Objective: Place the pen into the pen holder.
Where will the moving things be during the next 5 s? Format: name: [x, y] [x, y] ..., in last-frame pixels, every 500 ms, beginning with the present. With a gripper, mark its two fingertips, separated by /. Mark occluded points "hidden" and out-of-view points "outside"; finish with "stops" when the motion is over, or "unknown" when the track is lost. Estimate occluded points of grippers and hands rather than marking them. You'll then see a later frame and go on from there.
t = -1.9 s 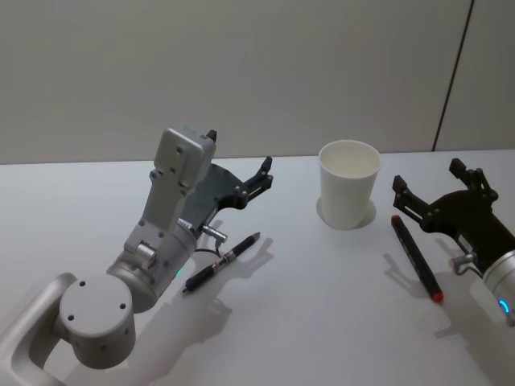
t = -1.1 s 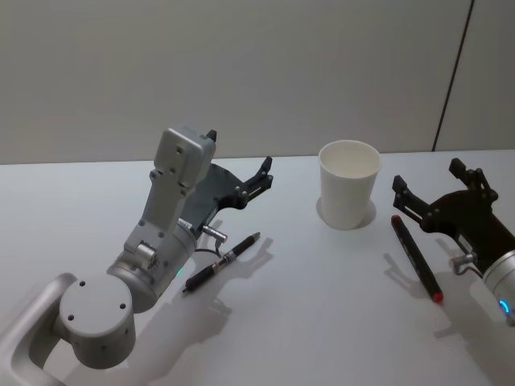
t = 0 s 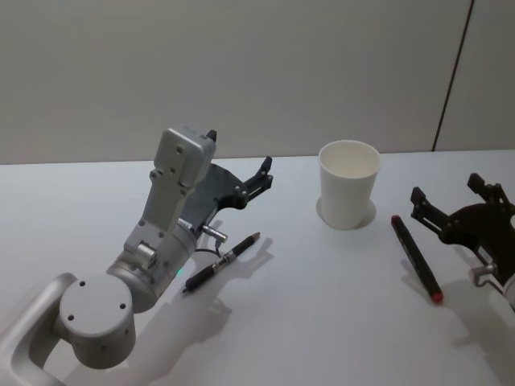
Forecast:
robot's right gripper: [414, 190]/[470, 176] [425, 199]/[481, 192] [418, 215]/[473, 210] [397, 225]/[449, 215] [384, 231]/[435, 220] [375, 238]/[424, 228] [372, 240]/[421, 230] [374, 241]/[415, 232] [377, 240]/[413, 233] [383, 237]/[415, 231] [388, 235]/[414, 231]

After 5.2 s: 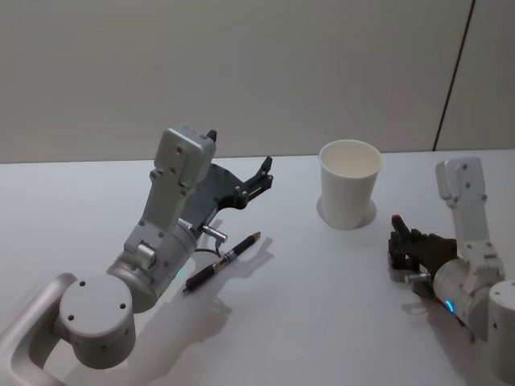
black marker with red ends: [417, 258] [418, 251] [421, 237] [430, 190] [438, 144] [428, 105] [406, 76] [379, 78] [350, 88] [339, 111] [339, 143]
robot's right gripper: [394, 234]/[410, 232] [398, 234]/[407, 232] [404, 214]/[414, 212] [417, 174]/[427, 172] [425, 129]/[436, 126] [422, 78]/[434, 72] [393, 61]/[404, 55] [357, 69]/[366, 62] [332, 78]/[341, 71] [317, 88]/[326, 81] [307, 95]/[320, 86]

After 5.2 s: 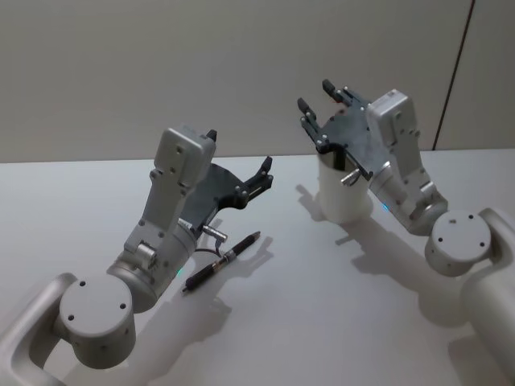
black marker with red ends: [340, 156] [350, 163] stops
robot's left gripper: [213, 135]/[265, 162] [213, 135]/[265, 162] [213, 135]/[265, 162] [213, 135]/[265, 162] [213, 135]/[265, 162] [213, 135]/[265, 162] [213, 135]/[265, 162] [213, 135]/[265, 162] [217, 137]/[268, 164] [217, 151]/[265, 179] [208, 169]/[254, 197]
robot's right gripper: [301, 99]/[322, 83] [290, 107]/[331, 77] [296, 100]/[344, 67] [317, 102]/[368, 71] [334, 112]/[386, 84] [367, 138]/[421, 116] [390, 167]/[445, 149] [396, 178]/[451, 161] stops

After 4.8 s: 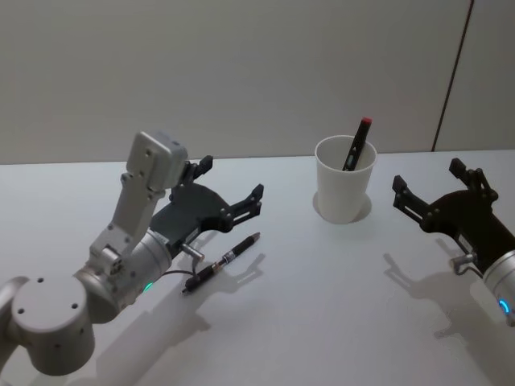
robot's left gripper: [210, 162]/[258, 190] [205, 181]/[249, 211] [197, 202]/[238, 235] [196, 223]/[235, 256] [198, 240]/[237, 271] [195, 247]/[234, 277] [192, 253]/[230, 282] [191, 255]/[229, 282] [192, 257]/[226, 280] [198, 261]/[221, 276] [199, 262]/[219, 276]

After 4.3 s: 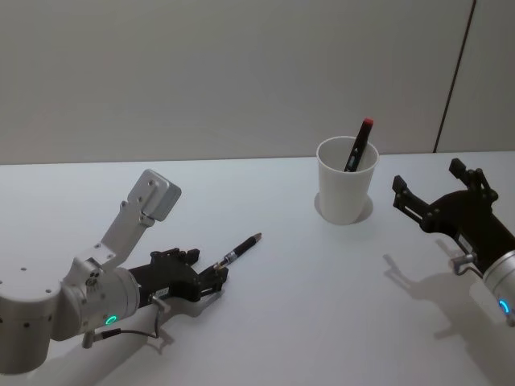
black pen with silver tip: [221, 263] [221, 263] [221, 263] [221, 263] [221, 263] [220, 255] [220, 237] [221, 208] [234, 167] [272, 150] [308, 152]
robot's left gripper: [197, 260]/[222, 277] [199, 262]/[220, 276] [201, 263]/[218, 275] [202, 264]/[216, 274] [204, 266]/[213, 273] [206, 268]/[213, 273] [208, 260]/[215, 264] [206, 215]/[213, 219] [220, 171]/[227, 175] [257, 156]/[264, 161] [298, 165]/[305, 171]

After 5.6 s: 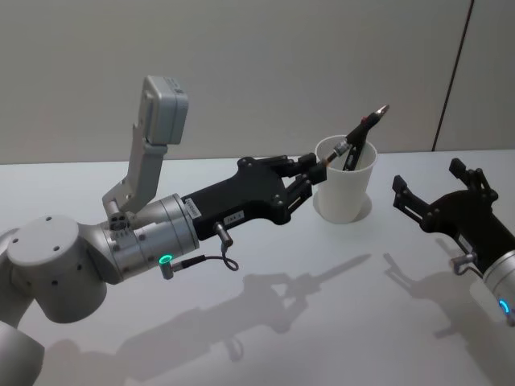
robot's right gripper: [396, 179]/[450, 161] [395, 179]/[449, 162] [400, 194]/[451, 178] [406, 190]/[450, 182] [400, 164]/[437, 164] [381, 146]/[413, 146] [374, 131]/[401, 132] [362, 121]/[387, 125] [347, 119]/[370, 123] [343, 116]/[364, 121] [346, 116]/[358, 119]

